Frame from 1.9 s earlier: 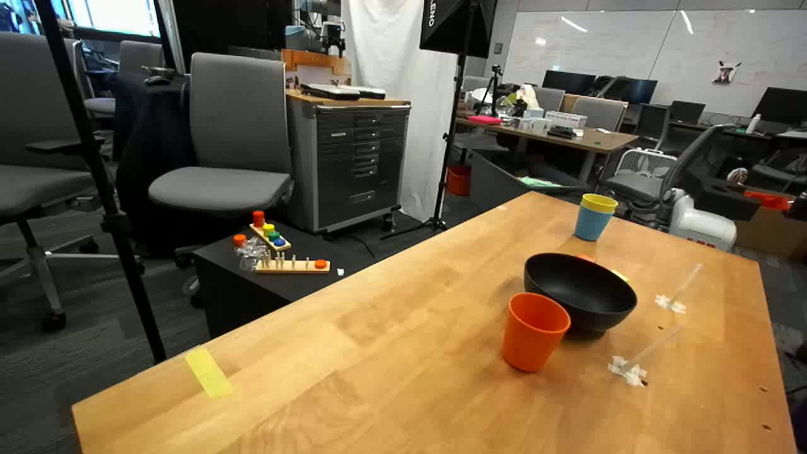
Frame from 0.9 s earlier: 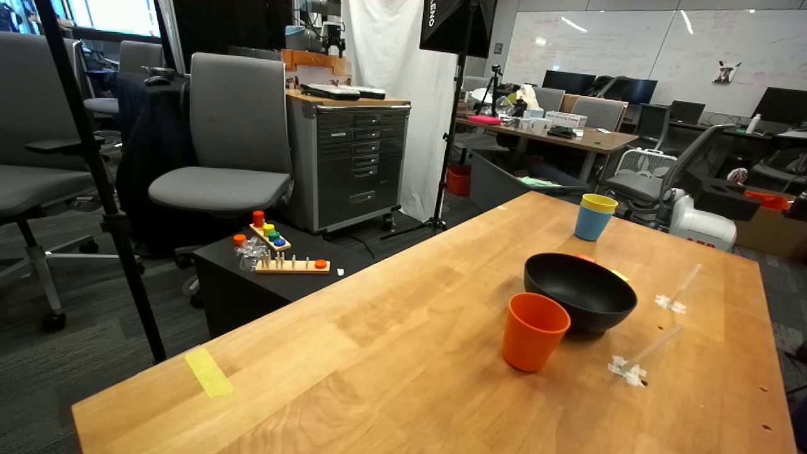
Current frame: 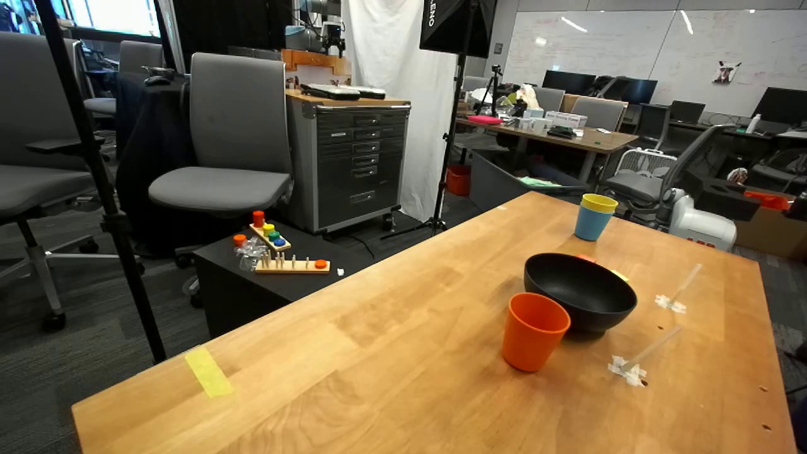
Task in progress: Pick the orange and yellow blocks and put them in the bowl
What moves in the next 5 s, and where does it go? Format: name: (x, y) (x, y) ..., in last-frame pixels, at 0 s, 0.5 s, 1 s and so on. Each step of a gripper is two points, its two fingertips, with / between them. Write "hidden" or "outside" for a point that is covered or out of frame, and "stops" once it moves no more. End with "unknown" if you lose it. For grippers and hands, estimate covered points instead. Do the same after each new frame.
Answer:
gripper: outside (791, 171)/(791, 182) (712, 151)/(688, 154) (675, 154)/(639, 156) (657, 153)/(618, 154) (635, 172)/(596, 174) (625, 194)/(585, 198) (624, 217)/(585, 222) (618, 228)/(580, 235) (608, 225)/(575, 234) (598, 236)/(568, 246)

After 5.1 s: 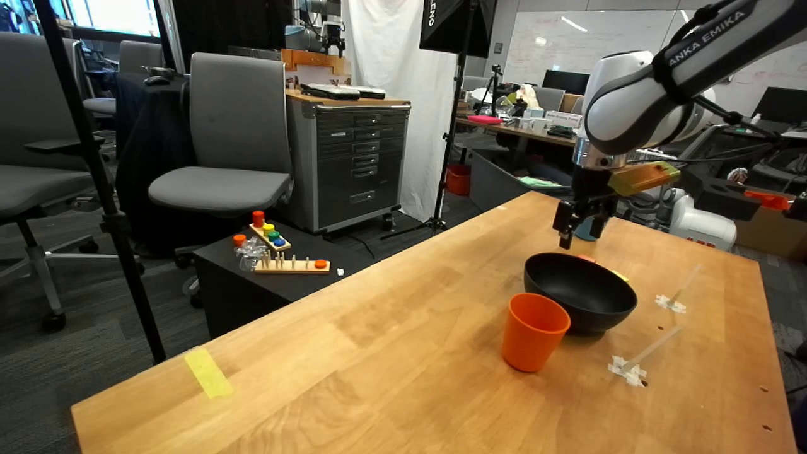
orange block: (585, 264) (585, 264) (585, 264) (585, 264) (585, 264) (585, 264) hidden hidden hidden (575, 243) (574, 223)
gripper: (594, 238)/(566, 249) (598, 242)/(575, 254) (605, 245)/(585, 259) (599, 251)/(581, 265) (599, 254)/(581, 268) (600, 259)/(582, 273) (597, 265)/(586, 274) (596, 266)/(587, 273) (594, 264)/(586, 271) (590, 244)/(582, 250) (591, 221)/(582, 227)

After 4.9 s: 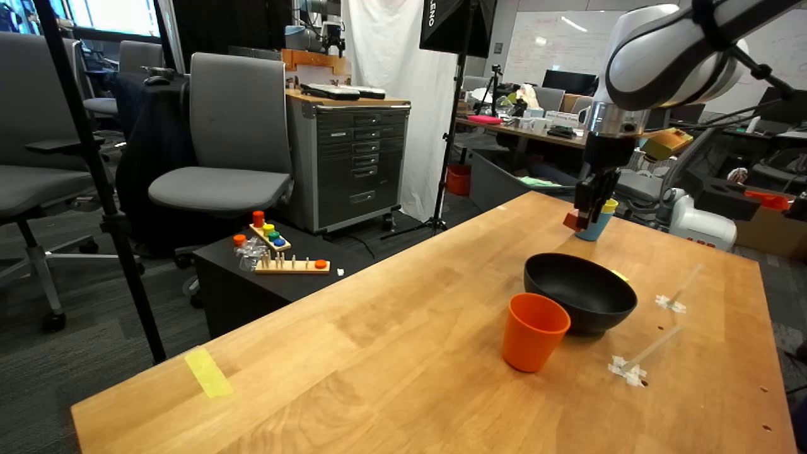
orange block: (575, 222) (569, 227) (575, 252) (588, 284) (587, 303) stops
gripper: (591, 223)/(583, 228) (585, 227)/(578, 234) (591, 250)/(588, 259) (601, 282)/(601, 295) (594, 303)/(595, 319) (591, 290)/(593, 320) (585, 275)/(583, 302) (584, 235)/(575, 255) (619, 217)/(594, 228) (634, 228)/(600, 236) (637, 243)/(600, 251)

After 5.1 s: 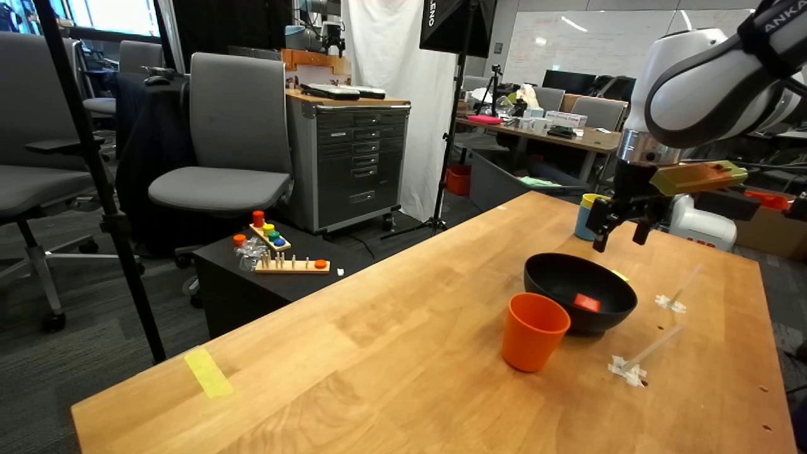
yellow block: (618, 279) (618, 279) (618, 279) (618, 279) (618, 279) (618, 279) (619, 279) (616, 269) (608, 252) (593, 224) (578, 223)
gripper: (637, 244)/(600, 252) (638, 252)/(600, 260) (640, 261)/(602, 269) (644, 270)/(606, 279) (645, 274)/(607, 283) (640, 272)/(602, 281) (635, 277)/(606, 284) (626, 282)/(613, 285) (619, 270)/(606, 273) (598, 219)/(585, 221) (575, 215)/(563, 217)

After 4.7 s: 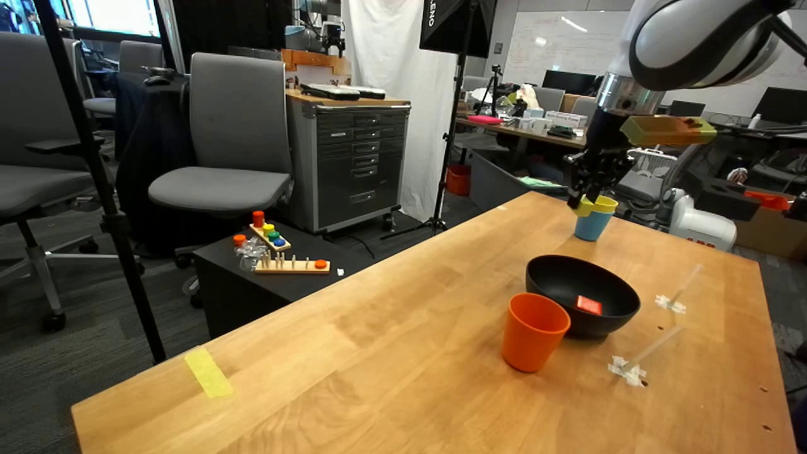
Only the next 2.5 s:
yellow block: (583, 207) (574, 238) (592, 278) (587, 296) (571, 296) (569, 295)
gripper: (586, 206)/(573, 207) (575, 235)/(563, 238) (595, 282)/(586, 289) (603, 291)/(590, 304) (608, 282)/(585, 307) (604, 267)/(579, 290)

